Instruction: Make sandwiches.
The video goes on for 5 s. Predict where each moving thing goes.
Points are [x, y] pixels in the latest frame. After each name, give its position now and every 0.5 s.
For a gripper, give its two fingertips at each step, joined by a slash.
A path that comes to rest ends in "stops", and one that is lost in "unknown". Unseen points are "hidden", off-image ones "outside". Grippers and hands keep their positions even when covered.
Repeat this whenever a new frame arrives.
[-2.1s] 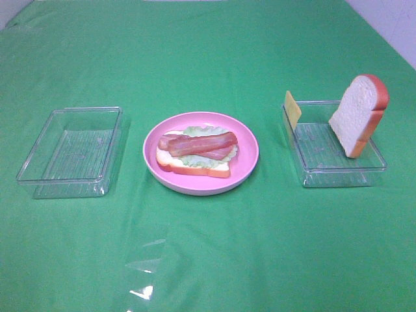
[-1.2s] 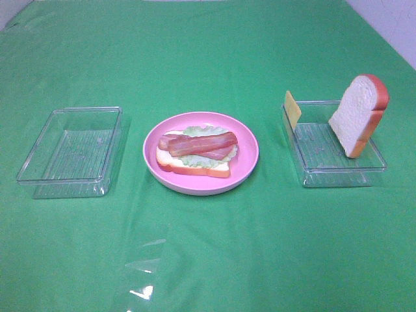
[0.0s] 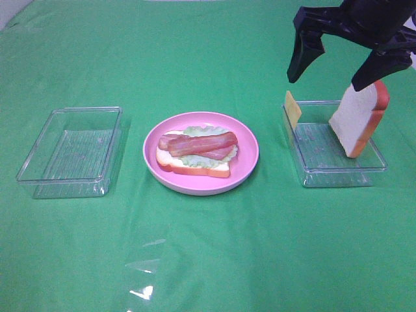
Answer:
yellow cheese slice: [292, 115] [292, 115] [292, 115] [292, 115] [292, 115] [292, 115] [293, 113] [292, 85] [282, 50] [251, 71] [179, 94]
black robot gripper: [291, 82]/[356, 90] [287, 76]/[350, 84] [268, 81]/[324, 86] [263, 102]/[314, 106] [276, 107]/[315, 111] [285, 110]/[304, 111] [291, 106]/[295, 104] [290, 75]/[293, 73] [282, 39]/[285, 38] [251, 60]/[253, 64] [179, 84]/[181, 87]

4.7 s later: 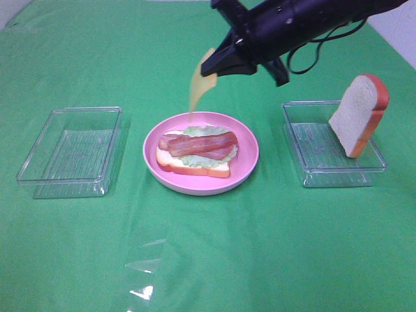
yellow cheese slice: [202, 81] [168, 101] [176, 118] [188, 134] [202, 140] [204, 144] stops
black robot gripper: [202, 72]/[204, 75] [167, 89]/[169, 92] [180, 108]/[183, 110] [196, 125]/[200, 128] [204, 129]/[224, 133] [222, 92]/[275, 95] [286, 58]/[346, 58] [346, 54]/[406, 59] [347, 68]/[406, 77] [347, 82]/[396, 88] [350, 97]/[386, 98]

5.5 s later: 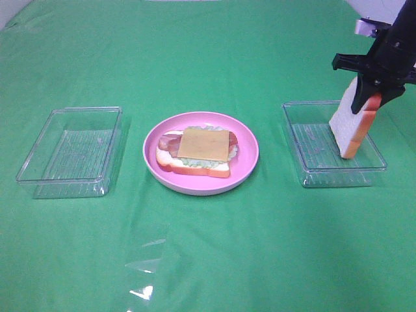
white bread slice: [356, 117] [351, 82] [280, 72] [181, 107] [181, 122] [189, 132] [196, 140] stops
black robot gripper: [354, 113]/[375, 108] [351, 78]/[374, 77] [284, 69]/[307, 73] [185, 103]/[209, 108] [183, 118]/[206, 124] [190, 115]/[226, 127] [214, 105]/[262, 119] [291, 96]/[348, 100] [358, 116]/[415, 117] outside outside

